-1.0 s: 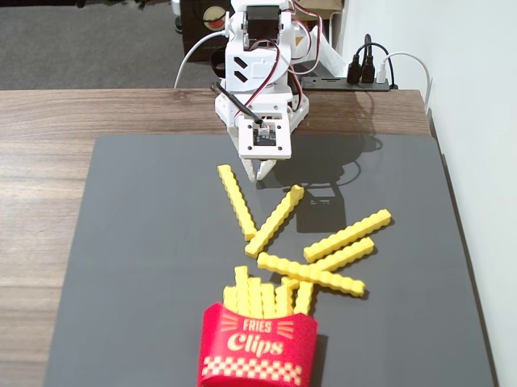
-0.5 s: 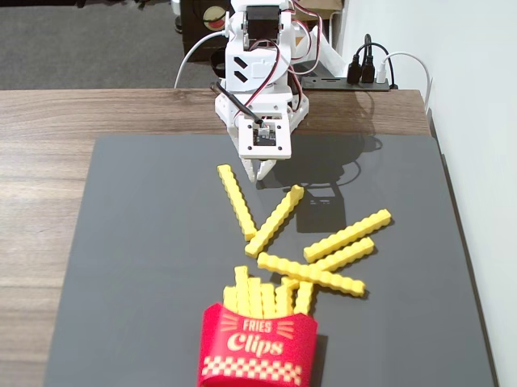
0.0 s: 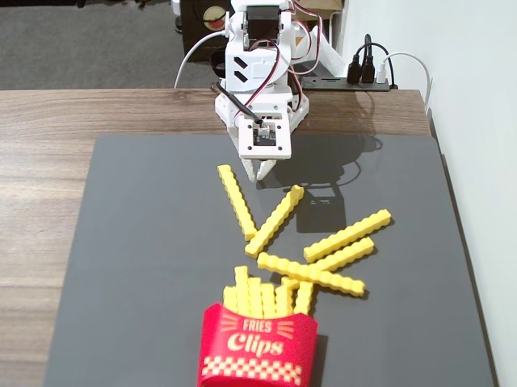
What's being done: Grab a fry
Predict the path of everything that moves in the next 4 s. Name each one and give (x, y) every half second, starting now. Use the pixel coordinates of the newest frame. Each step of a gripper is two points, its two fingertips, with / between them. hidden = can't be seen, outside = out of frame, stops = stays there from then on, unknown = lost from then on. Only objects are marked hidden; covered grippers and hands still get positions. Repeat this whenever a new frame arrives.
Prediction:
yellow crinkle fry: (237, 202) (237, 202) (237, 202) (237, 202) (237, 202) (237, 202) (226, 202) (235, 181) (249, 178)
gripper: (254, 179)/(254, 179) (257, 174)/(258, 174) (238, 152)/(238, 152) (214, 162)/(240, 160) (214, 176)/(240, 175) (218, 181)/(238, 180) (220, 179)/(225, 179) (230, 164)/(236, 164) (244, 160)/(250, 160)

